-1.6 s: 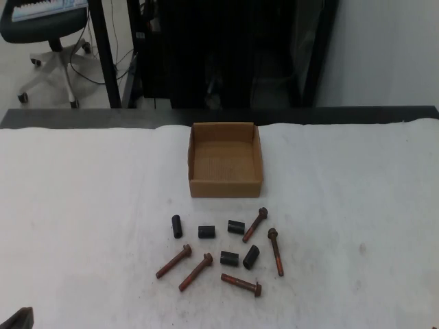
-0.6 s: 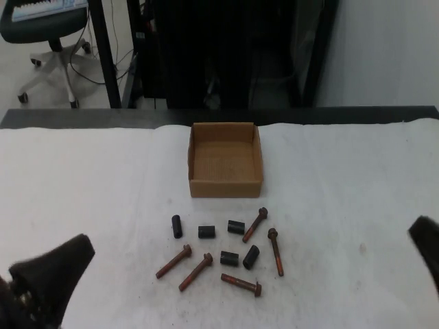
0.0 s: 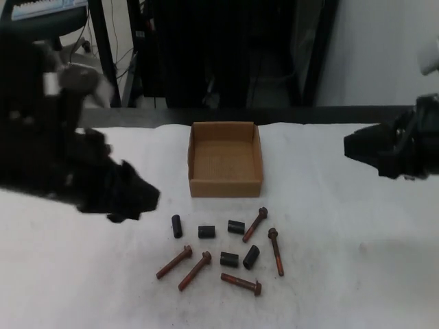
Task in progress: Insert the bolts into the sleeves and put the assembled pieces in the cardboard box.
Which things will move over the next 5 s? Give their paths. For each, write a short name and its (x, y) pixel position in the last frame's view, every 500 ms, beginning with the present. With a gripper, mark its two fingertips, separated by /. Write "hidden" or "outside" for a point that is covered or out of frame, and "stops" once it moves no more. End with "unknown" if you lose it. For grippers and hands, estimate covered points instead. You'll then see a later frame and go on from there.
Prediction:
rusty bolt: (174, 261) (174, 261) (174, 261) (174, 261) (176, 261) (175, 260) (176, 253) (176, 206) (146, 154) (90, 145) (66, 147)
left gripper: (151, 192)/(157, 199) (155, 212)/(168, 220) (160, 232)/(178, 241) (165, 252)/(189, 263) (173, 253)/(186, 262) (177, 253)/(183, 261) (179, 245)/(185, 253) (178, 193)/(183, 201) (147, 137)/(153, 145) (91, 129)/(96, 136) (67, 131)/(73, 138)
right gripper: (346, 148)/(348, 141) (337, 165)/(340, 158) (327, 181)/(331, 175) (318, 198)/(322, 191) (319, 199)/(322, 192) (319, 199)/(322, 193) (321, 197)/(325, 190) (320, 182)/(323, 175) (266, 166)/(269, 159) (189, 182)/(194, 171) (173, 226)/(185, 212)

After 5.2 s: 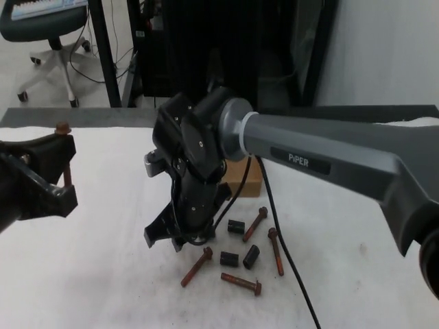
rusty bolt: (65, 155) (66, 166) (62, 171) (61, 171) (58, 170) (52, 165) (49, 141) (84, 117) (132, 118) (162, 128) (191, 137)
black cylindrical sleeve: hidden (177, 226) (179, 225) hidden hidden hidden hidden hidden (252, 189) (237, 203) (221, 218)
left gripper: (67, 139)/(72, 146) (68, 149)/(73, 156) (64, 154)/(69, 161) (63, 154)/(68, 161) (60, 152)/(65, 159) (55, 147)/(60, 153) (50, 122)/(55, 130) (81, 98)/(87, 106) (127, 98)/(133, 107) (159, 108)/(164, 117) (190, 118)/(195, 127)
right gripper: (176, 248)/(193, 234) (165, 230)/(185, 221) (171, 230)/(188, 223) (175, 234)/(188, 227) (176, 233)/(186, 225) (173, 221)/(183, 215) (167, 155)/(175, 147) (208, 146)/(211, 134) (247, 203)/(249, 187) (232, 218)/(234, 201) (216, 234)/(219, 216)

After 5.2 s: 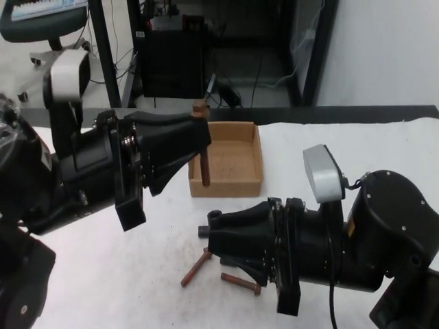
rusty bolt: (203, 141) (203, 142) (202, 139) (199, 127) (199, 129) (200, 132) (200, 133) (202, 136) (206, 136) (208, 164) (212, 176)
black cylindrical sleeve: (215, 223) (214, 196) (211, 180) (203, 208) (200, 196) (202, 190) (206, 184) (207, 170) (207, 163) stops
left gripper: (203, 122)/(208, 132) (203, 122)/(208, 132) (203, 120)/(208, 130) (200, 108)/(204, 117) (200, 110)/(205, 120) (200, 112)/(205, 122) (200, 114)/(205, 123) (201, 117)/(206, 126) (200, 113)/(208, 130) (164, 86)/(172, 100) (140, 80)/(148, 92)
right gripper: (210, 240)/(213, 221) (207, 211)/(212, 195) (204, 194)/(210, 179) (198, 223)/(202, 206) (195, 211)/(199, 194) (197, 205)/(201, 188) (202, 199)/(206, 182) (202, 186)/(206, 169) (201, 178)/(206, 162) (201, 180)/(206, 164) (204, 177)/(210, 162)

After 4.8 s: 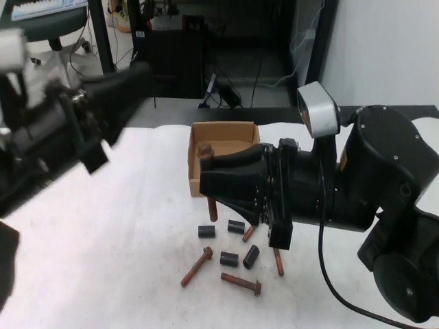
rusty bolt: (209, 180) (216, 169) (222, 159) (222, 161) (220, 167) (220, 167) (220, 167) hidden hidden hidden hidden
black cylindrical sleeve: (207, 167) (213, 160) (220, 153) (222, 159) (221, 167) (221, 167) (221, 167) hidden hidden hidden hidden
left gripper: (142, 69)/(150, 82) (138, 97)/(145, 107) (135, 124)/(140, 133) (134, 137)/(139, 145) (140, 155)/(145, 163) (153, 188)/(157, 196) (165, 210)/(171, 218) (178, 229)/(190, 241) (191, 247)/(209, 265) (192, 250)/(209, 266) (194, 252)/(210, 268)
right gripper: (201, 182)/(206, 165) (208, 170)/(215, 158) (216, 158)/(223, 150) (216, 156)/(229, 147) (216, 139)/(233, 129) (260, 119)/(270, 109) (326, 147)/(331, 138) (342, 186)/(346, 178) (358, 225)/(361, 217) stops

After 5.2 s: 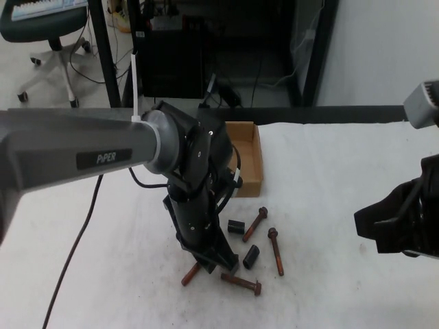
rusty bolt: (198, 265) (199, 265) (198, 233) (145, 188) (34, 204) (30, 239) (29, 244) (29, 244) (29, 244) (51, 130) (161, 101)
black cylindrical sleeve: hidden hidden (206, 232) (206, 232) (206, 232) hidden (206, 232) (206, 232) (206, 232) hidden (222, 170)
left gripper: (194, 253)/(211, 269) (198, 259)/(207, 267) (198, 224)/(205, 230) (147, 171)/(154, 178) (40, 182)/(47, 190) (38, 215)/(45, 221) (38, 221)/(44, 229) (38, 221)/(44, 229) (38, 221)/(44, 229) (51, 112)/(60, 123) (155, 73)/(167, 88)
right gripper: (357, 226)/(360, 218) (357, 226)/(360, 218) (348, 223)/(351, 214) (298, 193)/(301, 184) (221, 189)/(222, 178) (201, 247)/(200, 227) (204, 234)/(202, 212) (203, 238)/(203, 219) (203, 242)/(204, 226) (169, 119)/(172, 109) (222, 185)/(221, 166)

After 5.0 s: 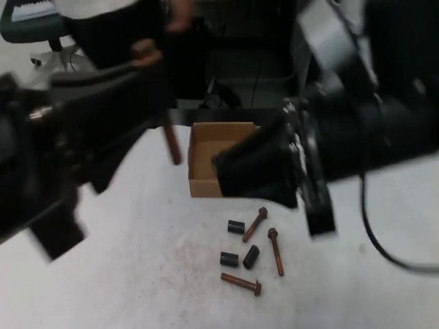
rusty bolt: (161, 101) (215, 116) (216, 119) (214, 108) (217, 117) (217, 117) (221, 134) (218, 122) (216, 118) (216, 123) (218, 130)
black cylindrical sleeve: (222, 170) (222, 208) (222, 186) (222, 202) (222, 186) (222, 186) (232, 168) (231, 191) (231, 186) (230, 177) (228, 174)
left gripper: (155, 73)/(167, 88) (213, 91)/(221, 103) (213, 93)/(222, 106) (212, 83)/(222, 95) (215, 90)/(224, 104) (214, 90)/(223, 104) (218, 107)/(228, 121) (216, 95)/(225, 109) (214, 92)/(223, 105) (213, 96)/(224, 111) (213, 102)/(227, 121)
right gripper: (222, 185)/(221, 166) (218, 225)/(220, 205) (217, 207)/(221, 184) (217, 221)/(220, 198) (217, 205)/(221, 183) (217, 205)/(221, 183) (227, 185)/(232, 165) (227, 207)/(230, 187) (226, 203)/(230, 182) (225, 195)/(229, 174) (222, 191)/(227, 171)

